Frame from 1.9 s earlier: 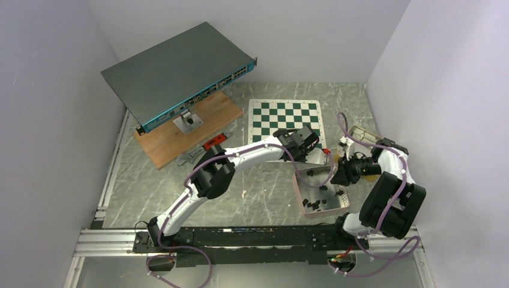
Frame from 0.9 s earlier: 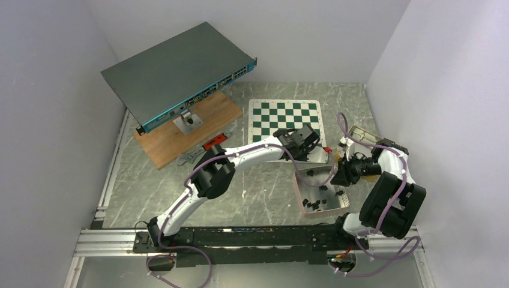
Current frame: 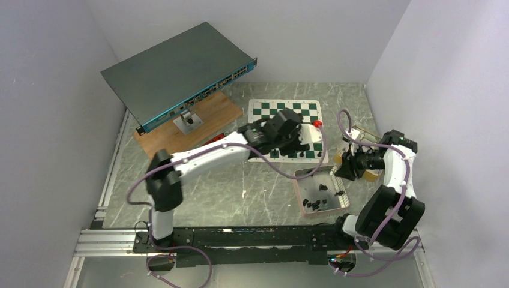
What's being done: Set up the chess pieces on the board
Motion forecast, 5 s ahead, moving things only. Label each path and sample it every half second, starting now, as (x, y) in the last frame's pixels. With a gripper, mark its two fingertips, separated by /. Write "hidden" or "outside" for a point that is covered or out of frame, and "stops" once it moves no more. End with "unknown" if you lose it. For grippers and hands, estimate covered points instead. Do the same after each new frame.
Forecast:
robot's left gripper: (290, 126)/(294, 145) (234, 117)/(252, 137) (220, 137)/(236, 156) stops
robot's right gripper: (335, 174)/(339, 168) (313, 167)/(316, 144) (290, 154)/(296, 137) (291, 152)/(297, 144) (288, 152)/(294, 146) (289, 153)/(292, 149) (291, 152)/(293, 149) stops

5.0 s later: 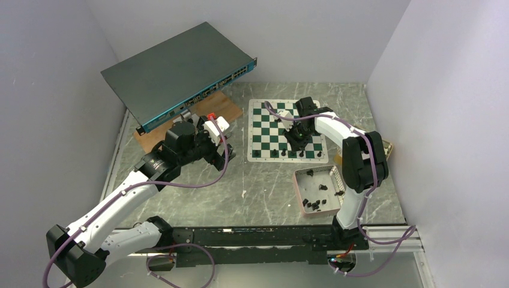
black chess piece: (323, 188) (323, 188) (323, 188) (323, 188) (323, 188) (323, 188) (323, 188) (323, 188) (322, 187) hidden (315, 162)
robot's left gripper: (219, 135)/(235, 154) (219, 135)/(235, 154) (219, 135)/(235, 154) (219, 135)/(235, 154) (219, 134)/(235, 154) (218, 134)/(234, 154) (218, 134)/(234, 154) (218, 134)/(234, 154) (218, 134)/(234, 154) (220, 135)/(235, 156) (230, 141)/(243, 161)
robot's right gripper: (293, 151)/(294, 149) (292, 151)/(293, 149) (291, 154)/(294, 149) (292, 151)/(298, 142) (308, 171)/(310, 158) (313, 190)/(313, 184) (325, 191)/(325, 185) (323, 193)/(323, 183) (322, 192)/(321, 184) (321, 187)/(321, 184) (318, 166)/(319, 163)

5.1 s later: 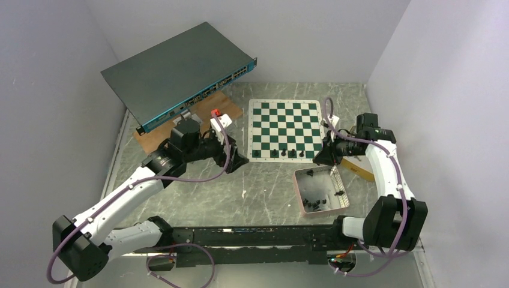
black chess piece: (315, 162) hidden hidden hidden hidden hidden (282, 185) (288, 185) (289, 186) (289, 181) (292, 168)
robot's left gripper: (236, 142)/(249, 160) (279, 155)/(293, 166) (299, 155)/(311, 162) (307, 153)/(312, 155) (304, 154)/(304, 154) (280, 173)/(280, 173) (279, 188)/(279, 188) (286, 188)/(286, 188) (287, 188)/(287, 188) (273, 171)/(281, 185) (278, 159)/(285, 168)
robot's right gripper: (314, 160)/(315, 158) (307, 156)/(308, 156) (308, 149)/(308, 149) (307, 149)/(308, 149) (305, 149)/(307, 150) (304, 165)/(307, 150) (297, 197)/(293, 170) (293, 196)/(289, 178) (290, 188)/(289, 183) (291, 184)/(290, 180) (294, 168)/(294, 165)

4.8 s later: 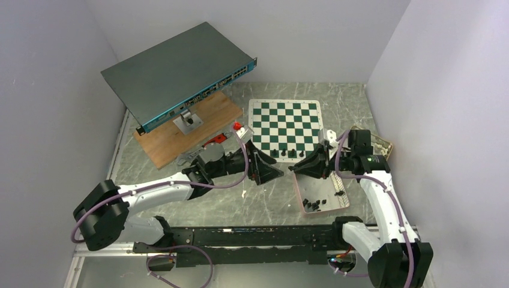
black chess piece: (292, 169) (291, 166) (291, 165) (291, 165) (278, 162) hidden hidden (266, 151) stops
robot's left gripper: (276, 161)/(283, 173) (285, 161)/(290, 166) (291, 161)/(293, 163) (292, 163)/(292, 163) (278, 162)/(278, 162) (267, 149)/(267, 149) (265, 146)/(265, 146) (267, 149)/(267, 149) stops
robot's right gripper: (294, 169)/(294, 166) (293, 166)/(293, 164) (293, 166)/(293, 164) (293, 166)/(293, 163) (297, 173)/(300, 153) (301, 164)/(310, 146) stops

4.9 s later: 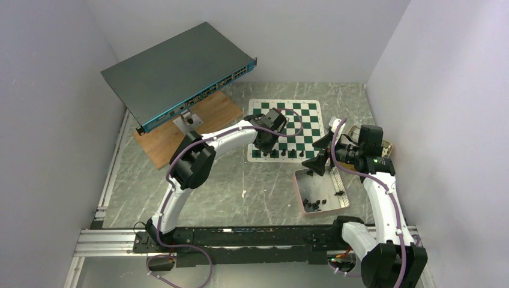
robot's left gripper: (266, 152)/(267, 153) (264, 150)/(269, 153) (261, 142)/(270, 147) (239, 140)/(257, 155) (235, 148)/(251, 164) (242, 153)/(256, 169) (243, 155)/(257, 171) (246, 153)/(260, 170) (250, 156)/(262, 172) stops
robot's right gripper: (302, 162)/(312, 144) (303, 162)/(312, 144) (303, 168)/(311, 148) (306, 184)/(309, 160) (316, 184)/(321, 162) (324, 192)/(326, 172) (328, 195)/(327, 188) (326, 195)/(325, 188) (326, 200)/(324, 193) (309, 200)/(306, 193) (305, 200)/(302, 192)

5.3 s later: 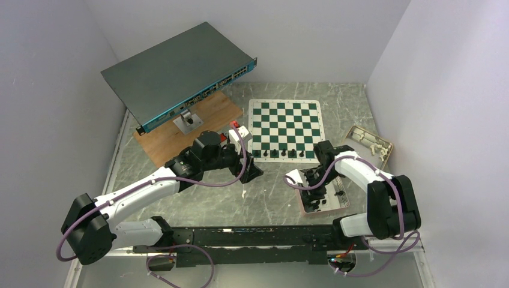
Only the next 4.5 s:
black chess pawn: (306, 202) (306, 202) (308, 198) (310, 190) (309, 185) (306, 180) (299, 173) stops
robot's left gripper: (251, 156)/(263, 172) (251, 156)/(263, 172) (251, 157)/(263, 173) (253, 160)/(265, 175) (258, 161)/(268, 175) (270, 163)/(278, 170) (282, 170)/(289, 170) (293, 171)/(298, 170) (297, 169)/(300, 168) (301, 169)/(301, 169)
robot's right gripper: (307, 202)/(303, 193) (307, 205)/(303, 197) (306, 200)/(305, 196) (314, 190)/(314, 187) (313, 187)/(314, 184) (311, 181)/(311, 177) (303, 175)/(303, 172) stops

